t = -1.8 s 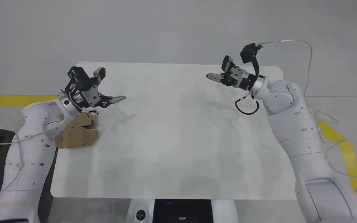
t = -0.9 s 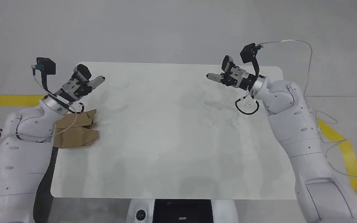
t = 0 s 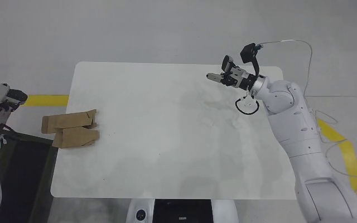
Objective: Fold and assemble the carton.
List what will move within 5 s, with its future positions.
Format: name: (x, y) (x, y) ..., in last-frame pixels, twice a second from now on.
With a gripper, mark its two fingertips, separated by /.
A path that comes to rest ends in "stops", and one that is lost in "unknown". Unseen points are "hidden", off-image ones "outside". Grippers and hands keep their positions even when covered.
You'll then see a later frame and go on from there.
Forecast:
brown cardboard carton: (74, 128) (74, 128) (74, 128) (73, 118) (72, 107) (71, 97) (98, 99) (124, 101) (142, 104) (149, 107) (157, 111)
robot's left gripper: (19, 91)/(3, 86) (15, 129)/(4, 113) (45, 139)/(31, 122) (54, 132)/(42, 117) (43, 110)/(43, 110) (45, 78)/(45, 78) (97, 66)/(97, 65) (133, 70)/(133, 70) (133, 70)/(133, 70) (145, 81)/(145, 81) (162, 79)/(162, 79)
robot's right gripper: (207, 77)/(220, 60) (207, 77)/(220, 60) (207, 77)/(220, 60) (207, 77)/(220, 60) (207, 77)/(220, 60) (207, 77)/(220, 60) (207, 77)/(220, 60) (207, 77)/(220, 60) (207, 77)/(220, 60) (194, 89)/(195, 80) (177, 107)/(170, 101)

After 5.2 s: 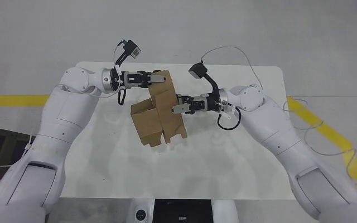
brown cardboard carton: (160, 112) (163, 114) (167, 115) (171, 111) (182, 88) (182, 75) (183, 73) (180, 70) (178, 92) (175, 103) (174, 109)
robot's left gripper: (166, 79)/(166, 79) (170, 80)/(170, 80) (173, 82)/(173, 82) (169, 79)/(164, 75) (153, 77)/(146, 71) (161, 87)/(155, 81) (165, 85)/(162, 81) (161, 80)/(161, 80) (155, 97)/(155, 97) (153, 105)/(153, 105) (152, 111)/(152, 110)
robot's right gripper: (174, 111)/(169, 103) (173, 109)/(170, 102) (165, 110)/(165, 109) (168, 108)/(168, 108) (187, 78)/(187, 78) (184, 68)/(184, 68) (186, 66)/(186, 66) (190, 64)/(189, 66) (199, 83)/(194, 85) (203, 95)/(197, 97) (199, 97)/(194, 99)

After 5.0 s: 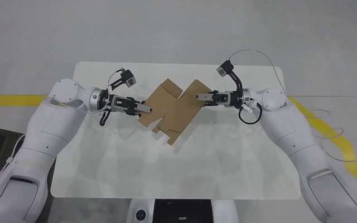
brown cardboard carton: (174, 109) (173, 110) (172, 109) (174, 96) (176, 87) (174, 87) (169, 88) (168, 89) (169, 89) (162, 95) (166, 99)
robot's left gripper: (152, 111)/(152, 110) (151, 111)/(151, 111) (147, 105)/(145, 102) (145, 95)/(140, 84) (149, 95)/(141, 84) (144, 91)/(133, 79) (142, 88)/(132, 76) (146, 88)/(143, 82) (148, 86)/(148, 86) (148, 86)/(148, 86) (153, 93)/(153, 93)
robot's right gripper: (199, 97)/(194, 99) (190, 101)/(189, 102) (190, 101)/(190, 102) (193, 89)/(193, 89) (191, 84)/(191, 84) (188, 85)/(188, 85) (184, 86)/(184, 86) (184, 87)/(184, 87) (186, 86)/(186, 86) (203, 85)/(205, 84) (194, 87)/(187, 85)

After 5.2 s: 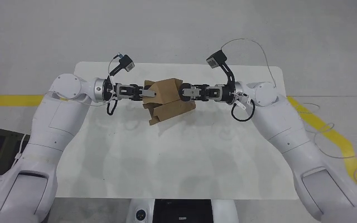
brown cardboard carton: (169, 100) (172, 103) (172, 105) (175, 107) (177, 108) (178, 108) (178, 105) (175, 102) (173, 100) (177, 99) (171, 110)
robot's left gripper: (156, 94)/(156, 94) (159, 97)/(159, 97) (159, 99)/(159, 99) (160, 102)/(160, 102) (159, 105)/(159, 105) (159, 104)/(159, 104) (155, 100)/(143, 92) (158, 98)/(141, 88) (162, 99)/(147, 89) (157, 98)/(143, 88) (152, 97)/(141, 89)
robot's right gripper: (184, 92)/(179, 92) (180, 95)/(180, 94) (177, 97)/(177, 96) (178, 98)/(177, 100) (174, 101)/(174, 103) (172, 103)/(172, 103) (172, 100)/(172, 100) (167, 97)/(167, 97) (162, 97)/(162, 97) (171, 94)/(171, 94) (166, 108)/(166, 108)

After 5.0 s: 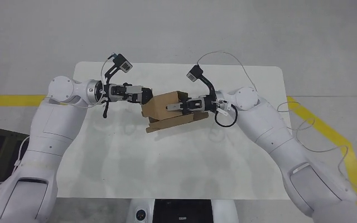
brown cardboard carton: (171, 110) (167, 118) (176, 106) (178, 94) (177, 84) (174, 78) (172, 77) (177, 77) (182, 81) (178, 86) (176, 85)
robot's left gripper: (152, 97)/(141, 89) (154, 99)/(142, 91) (153, 97)/(142, 90) (158, 100)/(149, 94) (162, 103)/(152, 96) (164, 103)/(155, 96) (161, 99)/(153, 92) (158, 97)/(150, 90) (144, 94)/(143, 88) (146, 96)/(149, 93) (149, 94)/(151, 91)
robot's right gripper: (166, 108)/(166, 108) (161, 115)/(161, 115) (170, 102)/(170, 102) (174, 89)/(174, 89) (175, 78)/(175, 78) (169, 77)/(169, 77) (166, 80)/(166, 80) (175, 75)/(175, 75) (182, 76)/(182, 76) (174, 84)/(173, 84) (167, 89)/(167, 89)

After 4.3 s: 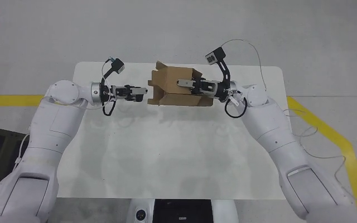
brown cardboard carton: (178, 86) (177, 85) (175, 85) (173, 84) (174, 79) (169, 83) (166, 85) (169, 88) (167, 93) (166, 91) (162, 93)
robot's left gripper: (143, 94)/(146, 91) (149, 94)/(151, 92) (149, 92)/(151, 89) (148, 93)/(150, 89) (152, 101)/(155, 100) (149, 96)/(152, 94) (152, 98)/(154, 97) (142, 90)/(144, 87) (139, 85)/(141, 82) (145, 92)/(147, 90) (147, 93)/(149, 91)
robot's right gripper: (177, 82)/(177, 82) (170, 85)/(170, 85) (164, 94)/(164, 94) (170, 85)/(170, 85) (170, 79)/(170, 79) (164, 87)/(164, 87) (163, 87)/(163, 87) (166, 89)/(166, 89) (161, 100)/(161, 100) (162, 94)/(162, 94) (159, 96)/(159, 96)

